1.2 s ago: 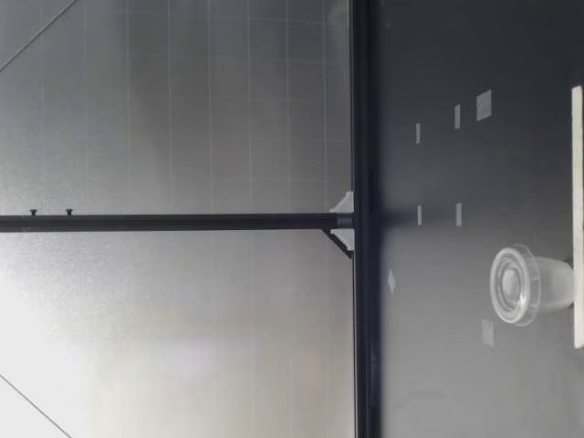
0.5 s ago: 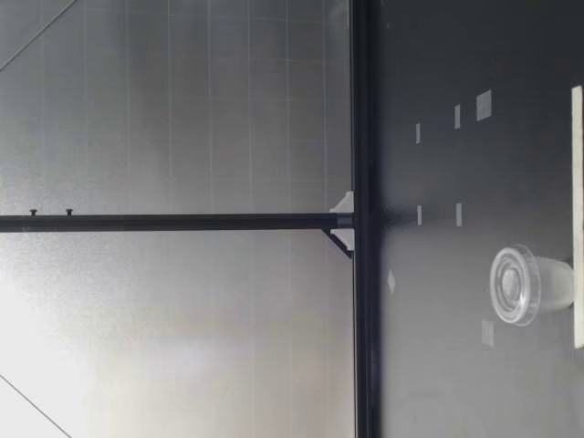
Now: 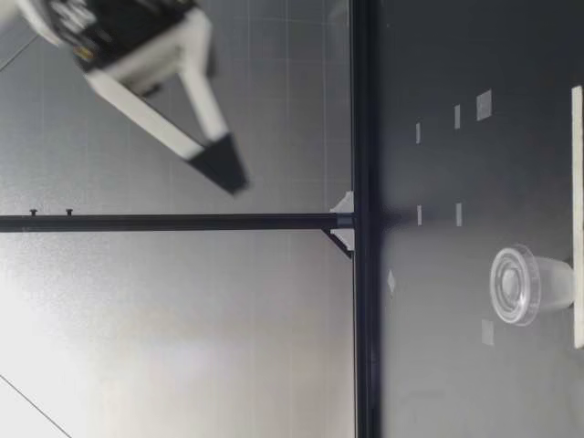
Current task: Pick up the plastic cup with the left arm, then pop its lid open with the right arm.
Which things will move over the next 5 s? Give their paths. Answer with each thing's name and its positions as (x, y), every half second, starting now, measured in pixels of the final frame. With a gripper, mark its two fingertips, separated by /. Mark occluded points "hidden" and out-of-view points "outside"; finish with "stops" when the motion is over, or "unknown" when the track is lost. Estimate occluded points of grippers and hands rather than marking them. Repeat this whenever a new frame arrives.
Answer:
clear plastic cup with lid: (531, 285) (531, 285) (531, 285) (530, 282) (529, 279) (531, 295) (518, 299) (440, 296) (346, 293) (252, 291) (237, 291)
robot's left gripper: outside (369, 411)/outside (477, 358)/(538, 383) (483, 331)/(544, 345) (497, 310)/(561, 320) (500, 305)/(563, 314) (520, 316)/(556, 322) (361, 295)/(378, 299) (256, 290)/(267, 292) (254, 290)/(265, 292) (268, 295)/(279, 298)
robot's right gripper: (221, 179)/(221, 179) (347, 227)/(347, 227) (417, 248)/(417, 248) (467, 249)/(467, 249) (466, 253)/(466, 253) (497, 243)/(497, 243) (497, 244)/(497, 244) (323, 176)/(334, 167) (190, 185)/(301, 191) (125, 217)/(245, 233) (40, 194)/(170, 227)

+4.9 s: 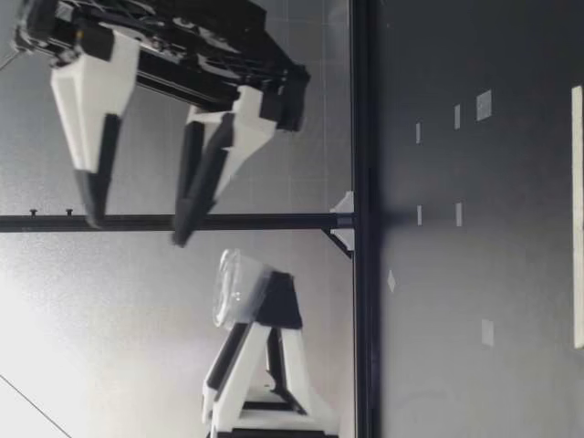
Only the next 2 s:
clear plastic cup with lid: (249, 291) (186, 290) (180, 288) (201, 289) (214, 290)
robot's left gripper: (266, 295)/(277, 297) (213, 292)/(195, 295) (202, 289)/(172, 294) (195, 291)/(184, 293) unknown
robot's right gripper: (59, 202)/(188, 230) (12, 180)/(122, 212) (94, 181)/(171, 203) (113, 178)/(176, 200) unknown

